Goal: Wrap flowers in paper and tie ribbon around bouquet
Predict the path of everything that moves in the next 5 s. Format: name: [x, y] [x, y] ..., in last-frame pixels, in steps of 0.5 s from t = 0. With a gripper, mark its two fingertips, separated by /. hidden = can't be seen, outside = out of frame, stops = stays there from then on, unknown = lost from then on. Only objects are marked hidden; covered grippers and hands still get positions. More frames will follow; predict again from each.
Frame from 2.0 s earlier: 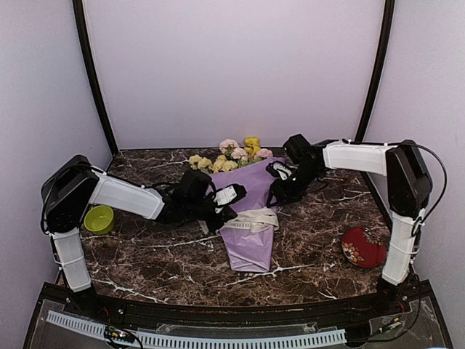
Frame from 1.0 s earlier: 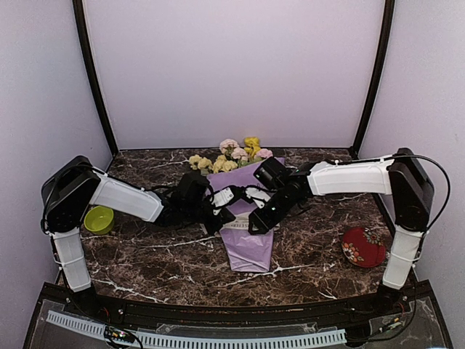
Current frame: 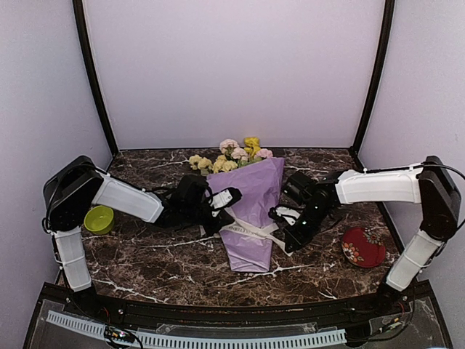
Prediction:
robot's right gripper: [287, 250]/[288, 250] [287, 220]/[290, 219] [257, 226]/[263, 222] [239, 224]/[245, 218] [245, 228]/[249, 223] [263, 238]/[266, 234] [251, 236]/[255, 231] [245, 236]/[250, 229] [248, 239]/[254, 231] [255, 237]/[256, 236] [255, 237]/[255, 237]

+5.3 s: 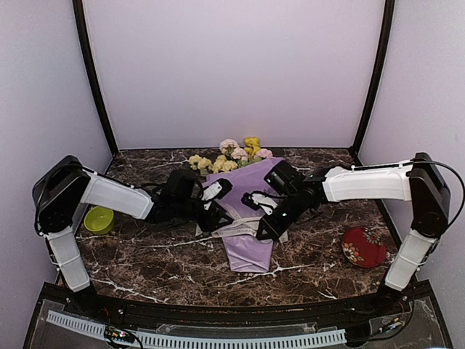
cream printed ribbon: [243, 227] [242, 227] [242, 225] [244, 222] [245, 221] [246, 219] [245, 216] [245, 214] [239, 216] [233, 219] [236, 219]
robot's left gripper: [225, 213]/[231, 221] [202, 203]/[215, 212] [204, 213]/[205, 213] [196, 214]/[196, 214] [187, 209]/[187, 209] [188, 209]/[188, 209] [191, 210]/[191, 210] [196, 206]/[196, 206] [143, 204]/[144, 204] [114, 223]/[115, 223] [103, 222]/[104, 222]
robot's right gripper: [258, 238]/[258, 238] [254, 237]/[254, 237] [253, 235]/[254, 235] [258, 221]/[259, 221] [256, 211]/[256, 211] [254, 204]/[254, 204] [253, 194]/[253, 194] [249, 189]/[249, 189] [319, 174]/[319, 174] [369, 210]/[369, 210] [385, 211]/[385, 211]

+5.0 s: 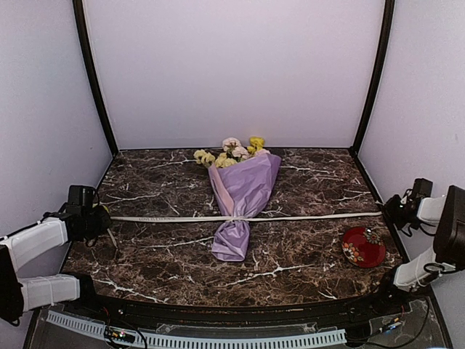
flower bouquet in purple paper: [239, 191] [238, 194] [236, 197] [236, 199] [235, 200] [235, 201] [235, 201] [235, 201] [235, 200] [229, 196] [234, 177]
cream printed ribbon: [236, 219] [236, 222] [236, 226] [239, 229] [246, 232] [249, 232] [246, 232] [242, 231] [238, 231] [236, 229] [247, 201]
robot's left gripper: [104, 221]/[104, 221] [100, 226]/[100, 226] [92, 226]/[92, 226] [91, 227]/[91, 227] [118, 201]/[118, 201] [148, 209]/[148, 209] [134, 178]/[135, 178] [155, 150]/[155, 150] [158, 146]/[158, 146] [124, 149]/[124, 149] [115, 153]/[115, 153]
robot's right gripper: [385, 210]/[385, 210] [391, 212]/[391, 212] [392, 212]/[392, 212] [393, 213]/[393, 214] [357, 183]/[358, 184] [337, 173]/[337, 173] [340, 139]/[340, 140] [311, 194]/[311, 194] [317, 214]/[317, 214] [362, 209]/[362, 209] [386, 206]/[387, 206]

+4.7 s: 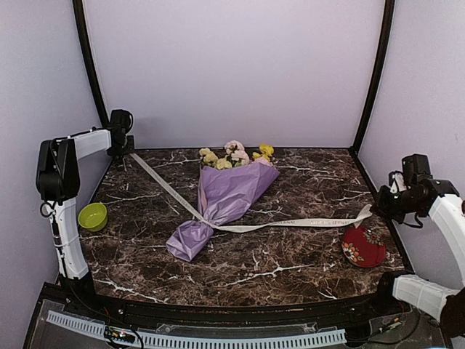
flower bouquet in purple paper: [226, 194] [238, 170] [239, 172] [240, 175] [240, 176] [240, 176] [252, 182] [262, 191] [263, 193] [263, 193] [257, 192]
cream printed ribbon: [236, 228] [252, 190] [256, 196] [260, 201] [264, 205] [275, 200] [296, 205] [295, 222] [276, 225] [267, 224] [254, 221]
robot's left gripper: [122, 149]/[122, 149] [113, 156]/[114, 156] [114, 172]/[114, 172] [140, 182]/[140, 182] [166, 188]/[166, 188] [214, 203]/[214, 204] [252, 223]/[252, 223] [259, 214]/[259, 215] [188, 161]/[188, 161] [172, 159]/[172, 159] [152, 129]/[153, 129]
robot's right gripper: [372, 209]/[372, 209] [388, 208]/[389, 209] [388, 208]/[388, 208] [379, 179]/[379, 179] [376, 154]/[377, 155] [354, 141]/[354, 141] [364, 130]/[364, 129] [366, 127]/[366, 126] [352, 154]/[352, 154] [355, 160]/[355, 160] [347, 133]/[347, 133]

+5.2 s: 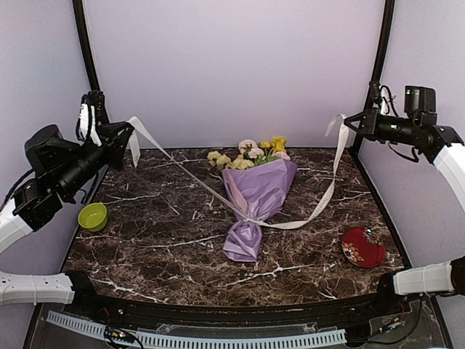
cream printed ribbon: [248, 219] [242, 215] [245, 210] [253, 216] [253, 219] [253, 222] [254, 221] [255, 220] [257, 221] [262, 223] [256, 221]
robot's left gripper: [135, 123]/[135, 123] [133, 130]/[133, 130] [155, 142]/[155, 142] [171, 147]/[171, 147] [173, 149]/[173, 149] [173, 143]/[173, 143] [182, 114]/[182, 114] [188, 112]/[188, 112] [184, 113]/[184, 113] [186, 199]/[186, 199] [189, 114]/[189, 114]
robot's right gripper: [345, 121]/[345, 121] [350, 110]/[350, 110] [375, 128]/[375, 128] [404, 130]/[404, 130] [396, 139]/[397, 139] [332, 170]/[356, 177] [235, 217]/[250, 198] [227, 208]/[231, 203] [228, 207]/[229, 207] [234, 214]/[234, 213] [222, 212]/[237, 193]

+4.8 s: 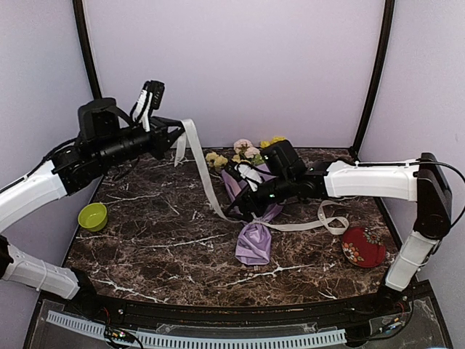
cream printed ribbon: [256, 221] [256, 221] [254, 221] [254, 221] [255, 222] [263, 226] [276, 229] [282, 230] [279, 230] [272, 230] [272, 230]
robot's left gripper: [188, 127]/[188, 127] [201, 121]/[202, 121] [202, 109]/[202, 109] [203, 110]/[204, 110] [204, 110]/[204, 110] [196, 149]/[196, 149] [186, 212]/[198, 221] [215, 206]/[224, 219] [222, 208]/[222, 209] [222, 193]/[222, 193] [231, 191]/[234, 194]
robot's right gripper: [226, 214]/[237, 199] [223, 202]/[233, 192] [221, 203]/[232, 193] [226, 204]/[237, 191] [222, 203]/[222, 203] [224, 208]/[225, 208] [238, 225]/[238, 225] [234, 205]/[234, 205] [235, 206]/[235, 206] [236, 217]/[236, 217] [235, 221]/[235, 221]

